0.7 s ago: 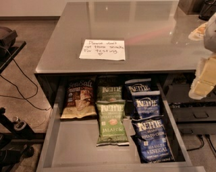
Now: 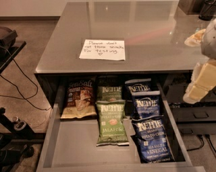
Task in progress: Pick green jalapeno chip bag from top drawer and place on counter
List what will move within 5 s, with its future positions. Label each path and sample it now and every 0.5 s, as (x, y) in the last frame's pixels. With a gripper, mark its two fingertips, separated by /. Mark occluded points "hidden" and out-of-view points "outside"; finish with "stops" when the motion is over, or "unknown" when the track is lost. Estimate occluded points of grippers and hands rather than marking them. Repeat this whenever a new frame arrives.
green jalapeno chip bag: (112, 123) (112, 123) (112, 123) (112, 123) (112, 123) (112, 124) (112, 124) (112, 124) (112, 125) (112, 128) (109, 133)
robot gripper: (186, 43)/(187, 100) (166, 63)/(163, 116) (149, 78)/(145, 128) (134, 90)/(130, 137) (123, 93)/(122, 139) (115, 92)/(118, 137) (107, 91)/(114, 134) (113, 92)/(116, 132) (115, 96)/(116, 133) (114, 101)/(114, 131) (107, 108)/(108, 125)

